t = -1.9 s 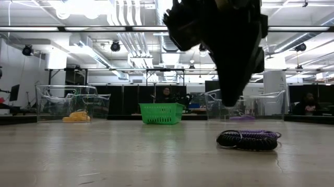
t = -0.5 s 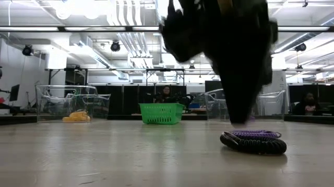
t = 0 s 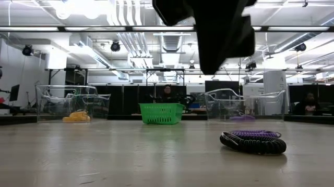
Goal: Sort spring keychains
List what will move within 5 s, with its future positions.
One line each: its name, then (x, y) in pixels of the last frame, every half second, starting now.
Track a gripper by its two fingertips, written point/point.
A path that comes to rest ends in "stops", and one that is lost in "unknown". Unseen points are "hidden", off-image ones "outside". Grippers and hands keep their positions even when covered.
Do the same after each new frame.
black spring keychain: (253, 143) (253, 144) (251, 143) (236, 116) (189, 12) hidden hidden hidden hidden hidden hidden
robot's right gripper: (204, 72)/(205, 73) (241, 113)/(250, 125) (254, 163)/(258, 163) (238, 126)/(238, 127) outside outside outside outside outside outside outside

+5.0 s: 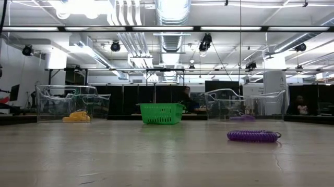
black spring keychain: hidden hidden hidden hidden (156, 57) (157, 84) (160, 109) (161, 118) stops
robot's left gripper: outside outside outside outside (155, 39)/(155, 38) (157, 84)/(158, 84) (159, 101)/(164, 99) (163, 75)/(170, 69) (154, 43)/(160, 36) (147, 12)/(152, 1) outside
robot's right gripper: outside outside outside outside outside outside outside outside outside (199, 11)/(208, 26) (212, 41)/(222, 54)

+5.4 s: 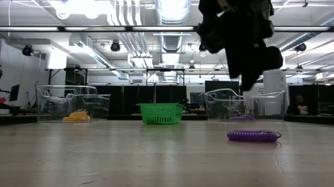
purple spring keychain: (254, 136) (254, 136) (256, 137) (244, 111) (232, 85) (231, 80) (238, 91) (241, 107) (241, 115) stops
robot's right gripper: (232, 78)/(243, 90) (251, 126)/(261, 130) (255, 144)/(255, 143) (230, 82)/(230, 82) (231, 69)/(231, 69) (234, 76)/(234, 76) (245, 91)/(245, 91) (240, 96)/(242, 96) (232, 90)/(239, 91) (193, 40)/(193, 40) outside

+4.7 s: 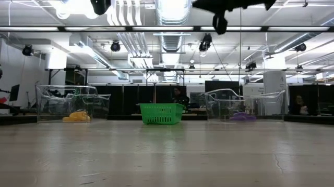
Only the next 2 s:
robot's left gripper: outside outside outside (91, 14)/(91, 14) (92, 32)/(92, 32)
robot's right gripper: (191, 7)/(191, 7) (216, 2)/(216, 2) outside (239, 11)/(238, 11) (268, 23)/(268, 23)

